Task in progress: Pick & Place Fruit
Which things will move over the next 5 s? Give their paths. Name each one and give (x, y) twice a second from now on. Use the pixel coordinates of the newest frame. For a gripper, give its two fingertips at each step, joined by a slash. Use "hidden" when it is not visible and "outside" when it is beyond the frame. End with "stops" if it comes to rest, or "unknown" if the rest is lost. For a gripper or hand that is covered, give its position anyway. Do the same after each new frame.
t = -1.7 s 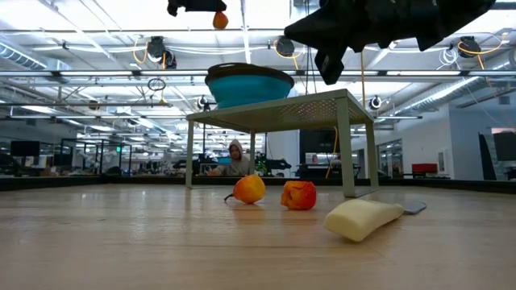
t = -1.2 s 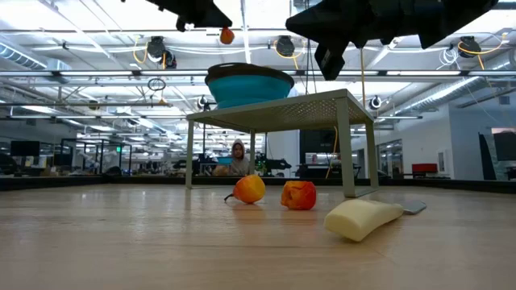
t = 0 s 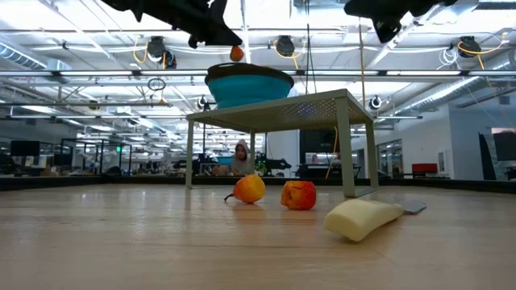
robot's left gripper: (241, 42)/(241, 42) (243, 53)/(243, 53) (246, 69)/(246, 69) (250, 70)/(250, 70) (245, 76)/(245, 76) (245, 77)/(245, 77) (255, 63)/(255, 63) (265, 79)/(265, 79) (264, 79)/(264, 79) (263, 85)/(263, 85) (264, 84)/(264, 84)
robot's right gripper: (343, 22)/(343, 22) (362, 25)/(362, 25) (364, 29)/(364, 29) (368, 37)/(368, 37) stops

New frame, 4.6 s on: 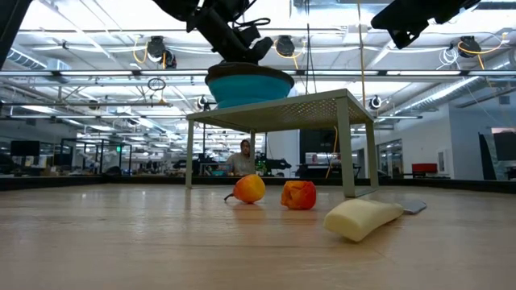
robot's left gripper: (263, 84)/(263, 84) (263, 84)/(264, 83) (261, 83)/(265, 82) (251, 38)/(255, 35) (240, 23)/(244, 18) (233, 13)/(238, 6) (232, 5)/outside (255, 23)/(264, 14) (282, 81)/(292, 73) (266, 147)/(280, 140) (233, 156)/(269, 143)
robot's right gripper: (369, 35)/(369, 35) (369, 35)/(369, 35) (369, 35)/(369, 35) (369, 35)/(369, 35) (369, 35)/(369, 35) (390, 28)/(390, 28) (429, 16)/(429, 16) outside outside outside outside

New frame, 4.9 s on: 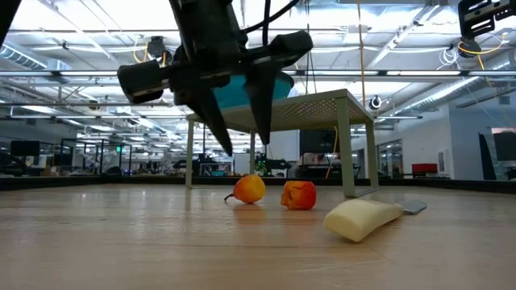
yellow-orange pepper with stem: (249, 188) (249, 188) (249, 188) (249, 188) (246, 188) (243, 183) (240, 136) (225, 52) (212, 3) (218, 2) hidden
robot's left gripper: (236, 155)/(267, 143) (229, 177)/(275, 161) (231, 193)/(275, 177) (230, 194)/(269, 183) (227, 199)/(255, 191) (231, 198)/(252, 192) (237, 144)/(257, 139) (219, 49)/(237, 41) (210, 9)/(227, 1) (221, 15)/(235, 2) outside

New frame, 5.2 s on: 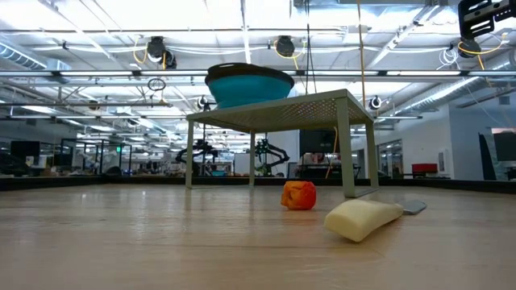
yellow-orange pepper with stem: hidden hidden hidden hidden hidden hidden hidden hidden hidden (257, 9) (250, 44)
robot's left gripper: outside outside outside outside outside outside outside outside outside (256, 8)/(265, 4) (250, 47)/(257, 43)

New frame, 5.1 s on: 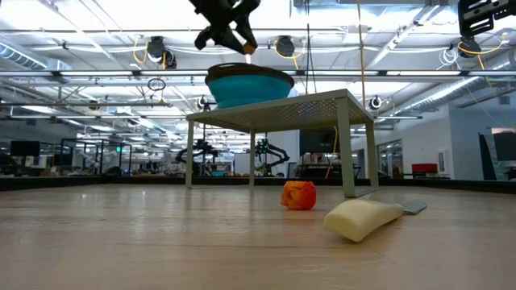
robot's left gripper: (248, 51)/(256, 46) (246, 61)/(253, 55) (253, 86)/(261, 81) (247, 93)/(255, 88) (249, 92)/(259, 85) (247, 89)/(261, 78) (262, 37)/(271, 22) outside outside outside (325, 49)/(341, 34)

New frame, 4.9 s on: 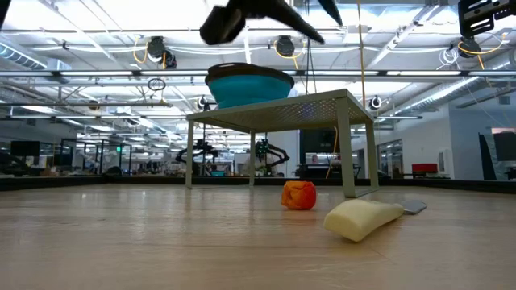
robot's left gripper: (324, 38)/(338, 23) (314, 84)/(330, 71) (295, 127)/(312, 118) (300, 139)/(317, 130) (300, 138)/(317, 130) (291, 144)/(329, 126) (289, 153)/(329, 135) (279, 162)/(316, 150) (285, 169)/(320, 161) (282, 201)/(318, 200) (288, 201)/(306, 201)
robot's right gripper: outside outside outside outside (475, 9)/(475, 9) (463, 29)/(463, 29) (460, 33)/(460, 33) stops

